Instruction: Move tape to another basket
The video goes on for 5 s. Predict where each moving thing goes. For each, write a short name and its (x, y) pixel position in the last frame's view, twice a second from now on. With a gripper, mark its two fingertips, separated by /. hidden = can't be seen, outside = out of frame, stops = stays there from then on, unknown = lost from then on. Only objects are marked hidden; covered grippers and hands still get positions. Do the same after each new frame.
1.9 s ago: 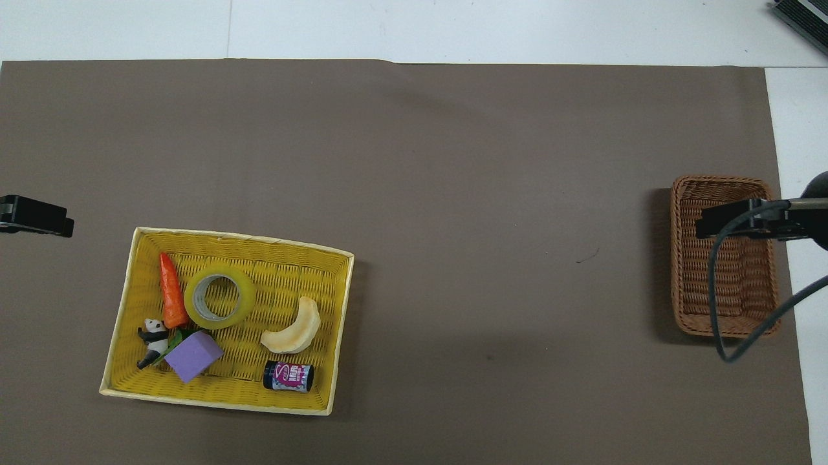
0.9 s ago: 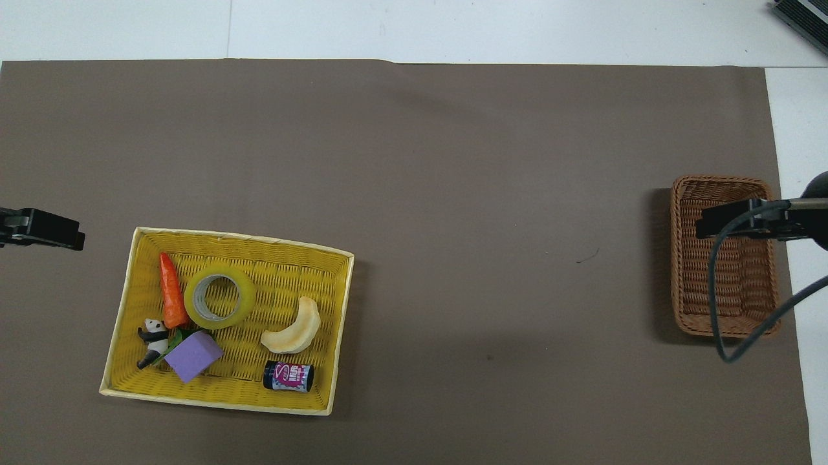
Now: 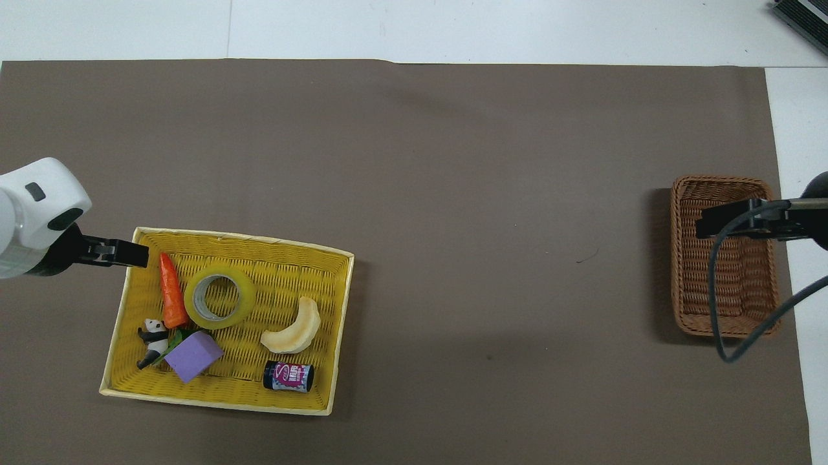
yellow tape roll: (220, 297) (220, 297) (220, 297) (226, 301) (218, 288) (205, 269) (248, 260) (356, 266) (458, 270) (490, 276) (510, 280)
robot's left gripper: (138, 257)/(76, 253) (175, 277)/(120, 273) (211, 293)/(165, 290) (212, 300)/(198, 300) (204, 287)/(193, 286) (180, 269)/(168, 270) (232, 265)/(221, 268) (341, 272)/(330, 276) (455, 278)/(443, 284) (494, 288)/(481, 295) (492, 287)/(480, 294)

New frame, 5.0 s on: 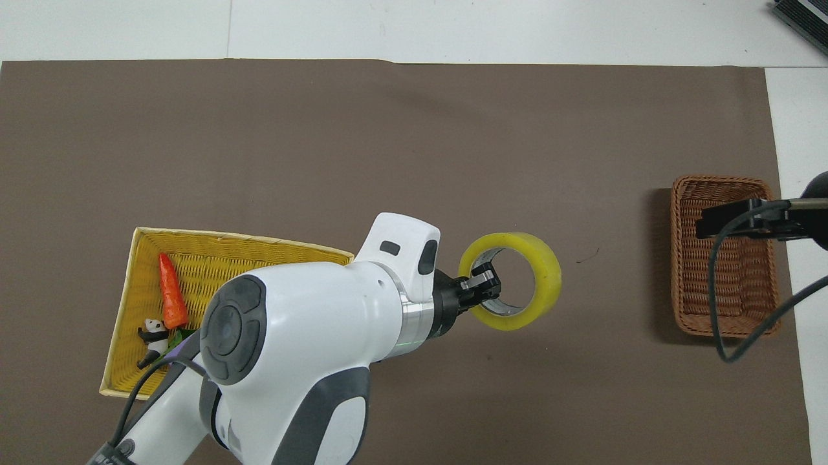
yellow tape roll: (510, 280) (510, 280) (510, 280) (510, 280) (510, 280) (509, 278) (534, 266) (635, 261) (728, 254) (756, 226) (737, 225)
robot's left gripper: (492, 287)/(480, 294) (492, 287)/(480, 294) (492, 287)/(480, 294) (492, 287)/(480, 294) (492, 287)/(480, 294) (491, 285)/(479, 292) (496, 273)/(472, 287) (451, 225)/(407, 269) (308, 192)/(266, 238) (166, 182)/(110, 207) (95, 223)/(20, 227)
robot's right gripper: (777, 231)/(702, 229) (776, 231)/(701, 230) (685, 239)/(634, 224) (590, 247)/(551, 243) (557, 254)/(522, 251) (543, 262)/(515, 262) (545, 261)/(525, 260) (657, 247)/(636, 249) (766, 249)/(740, 262) (791, 206)/(767, 227) (763, 213)/(739, 233)

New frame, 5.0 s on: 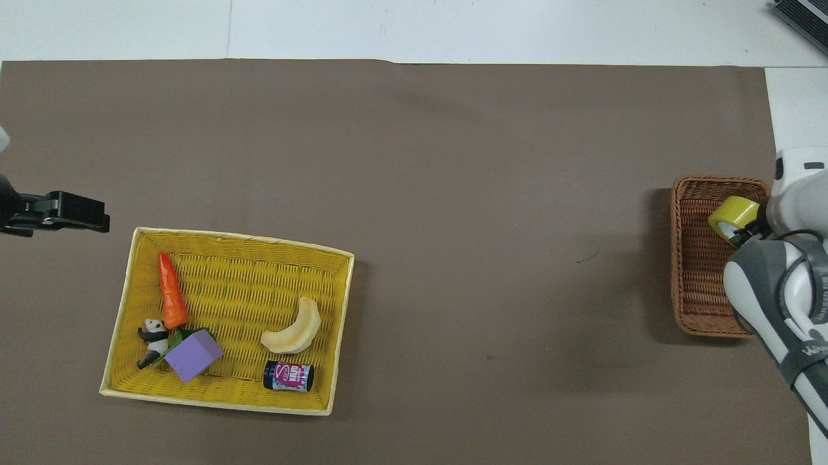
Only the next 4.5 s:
yellow tape roll: (739, 223) (719, 240) (715, 251) (714, 264) stops
robot's left gripper: (100, 221)/(27, 226) (83, 204)/(5, 202) (76, 199)/(1, 200) (63, 202)/outside (59, 207)/outside stops
robot's right gripper: (766, 211)/(743, 232) (745, 233)/(719, 253) (736, 239)/(691, 266) (700, 237)/(642, 251) (758, 238)/(687, 232) (825, 246)/(748, 230) outside/(752, 231) outside/(760, 239) stops

